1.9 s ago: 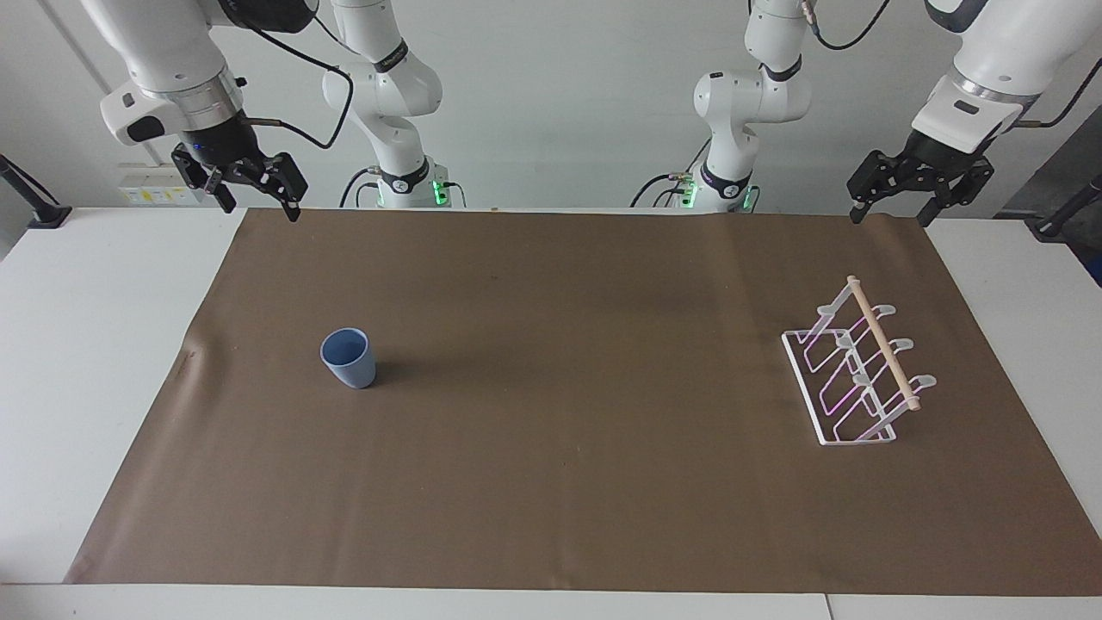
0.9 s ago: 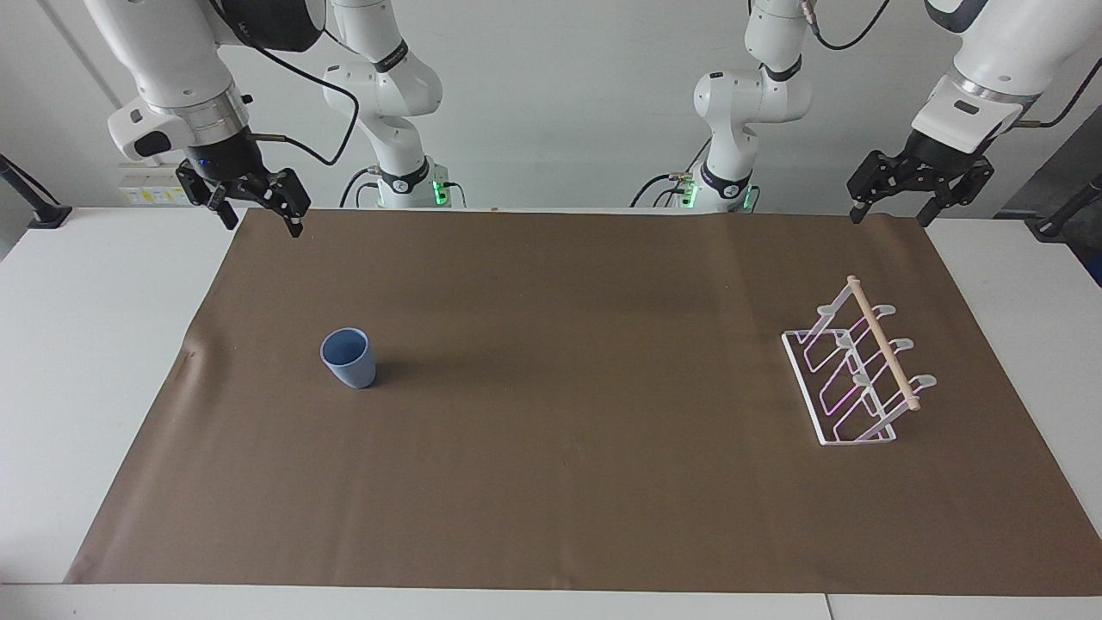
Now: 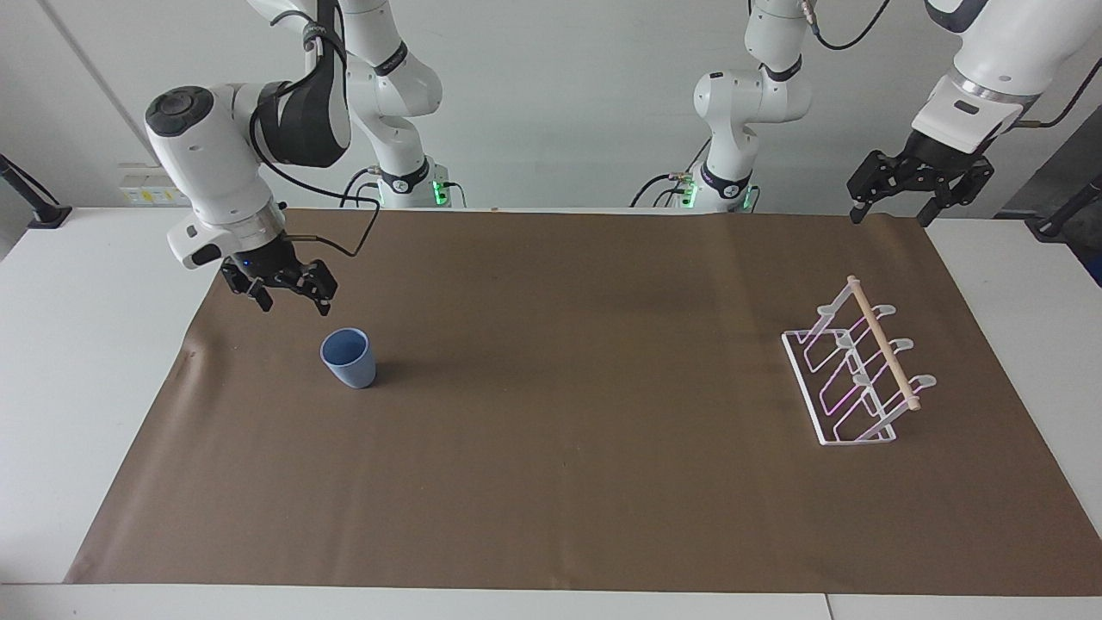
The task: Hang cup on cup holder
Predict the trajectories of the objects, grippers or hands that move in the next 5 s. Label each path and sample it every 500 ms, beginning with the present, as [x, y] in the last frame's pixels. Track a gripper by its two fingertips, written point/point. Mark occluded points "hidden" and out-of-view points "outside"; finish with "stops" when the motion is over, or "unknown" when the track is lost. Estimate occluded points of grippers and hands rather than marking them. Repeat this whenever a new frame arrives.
blue cup: [348, 356] [348, 356] [348, 356] [348, 356] [348, 356] [349, 359] [368, 347] [417, 318] [470, 285] [504, 245] [537, 218]
robot's left gripper: [860, 218]/[923, 221] [860, 218]/[923, 221] [860, 218]/[923, 221] [860, 218]/[923, 221] [860, 218]/[923, 221] [860, 218]/[923, 221] [860, 218]/[923, 221] [860, 218]/[923, 221] [858, 218]/[921, 220] [829, 215]/[892, 220] [778, 208]/[824, 211]
robot's right gripper: [271, 308]/[324, 312] [292, 353]/[342, 354] [298, 356]/[347, 356] [301, 356]/[346, 357] [312, 360]/[338, 360] [327, 361]/[329, 361] [342, 347]/[345, 346] [394, 327]/[396, 326] [442, 294]/[443, 293] [476, 255]/[477, 254] [511, 235]/[512, 233]

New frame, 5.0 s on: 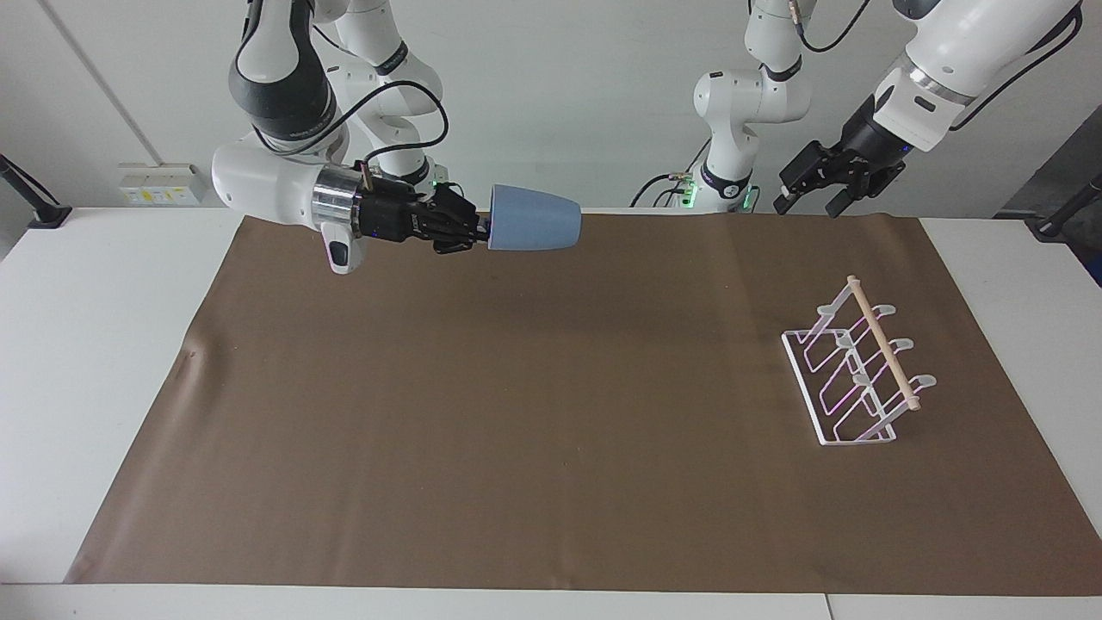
blue cup: [534, 219] [554, 216] [578, 216] [597, 216] [601, 217] [600, 216] [599, 215] stops
robot's left gripper: [781, 209]/[830, 212] [746, 210]/[768, 197] [731, 224]/[720, 191] [718, 226]/[690, 178] [675, 238]/[654, 183] [643, 231]/[626, 176] [627, 238]/[610, 185] [621, 243]/[603, 190] [620, 242]/[605, 200] [616, 239]/[601, 197] [613, 236]/[599, 195]
robot's right gripper: [508, 236]/[508, 234] [526, 234]/[526, 232] [559, 230]/[559, 229] [574, 231]/[574, 230] [575, 231]/[575, 229] [573, 230]/[574, 229] [574, 230]/[574, 229] [574, 231]/[574, 229] [573, 230]/[573, 229] [572, 235]/[572, 231] [569, 241]/[570, 225]

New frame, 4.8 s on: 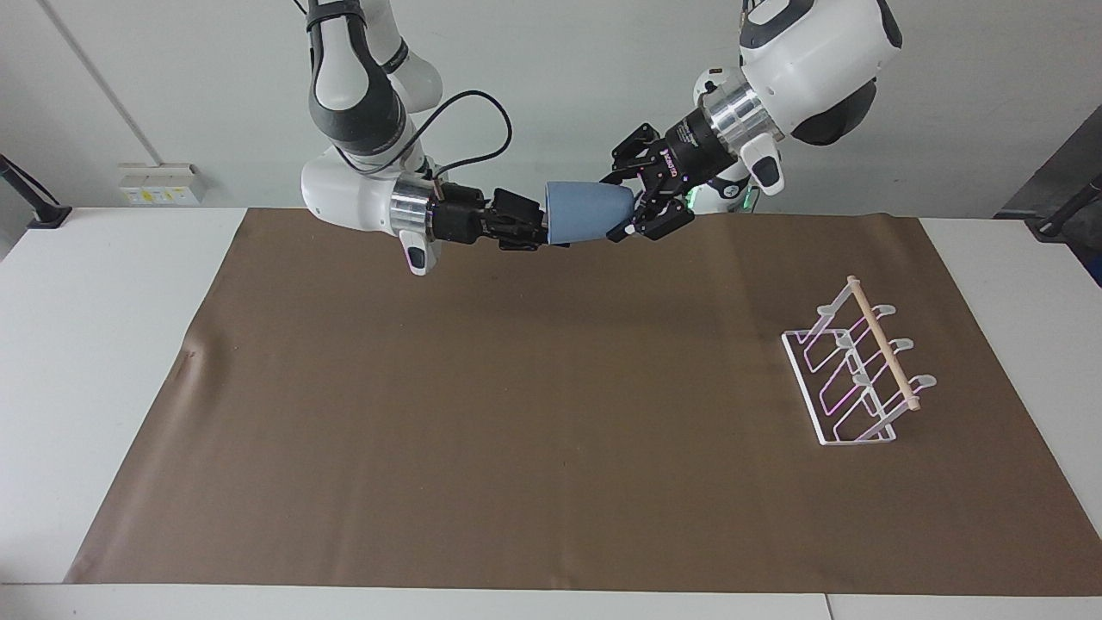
blue cup: [589, 212] [594, 215] [618, 234] [667, 268] [749, 304] [841, 332] [865, 354] [868, 376] stops
robot's left gripper: [613, 236]/[598, 195] [617, 239]/[602, 199] [642, 257]/[628, 219] [696, 286]/[685, 254] [776, 317]/[773, 290] [867, 341]/[869, 316] [893, 363]/[907, 336] [884, 388]/[900, 362] stops
robot's right gripper: [570, 239]/[571, 228] [556, 249]/[562, 222] [512, 268]/[530, 240] [442, 287]/[481, 265] [359, 301]/[416, 290] [303, 267]/[366, 261] [271, 221]/[333, 223] [248, 219]/[309, 224] [231, 219]/[290, 226] stops

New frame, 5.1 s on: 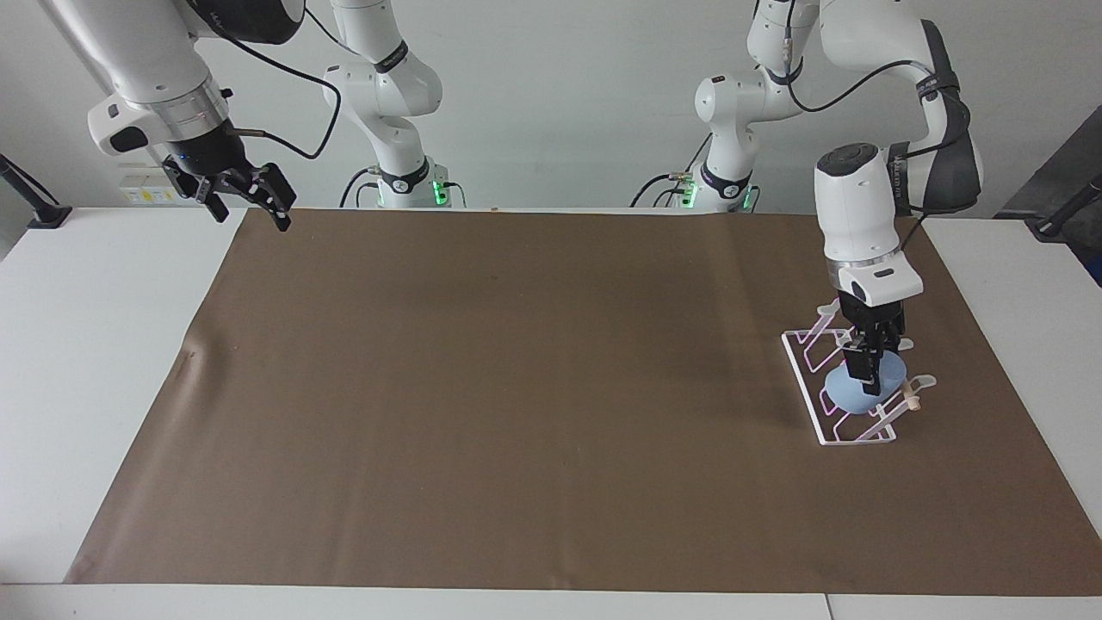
blue cup: [864, 381] [870, 381] [849, 394] [840, 396] stops
robot's left gripper: [879, 393]/[896, 367] [883, 393]/[900, 368] [882, 393]/[901, 365] [882, 390]/[906, 361] [850, 359]/[877, 327] [808, 317]/[850, 290] [809, 268]/[868, 255] [813, 254]/[873, 246] [821, 249]/[882, 244] [837, 228]/[901, 226] [853, 222]/[916, 219]

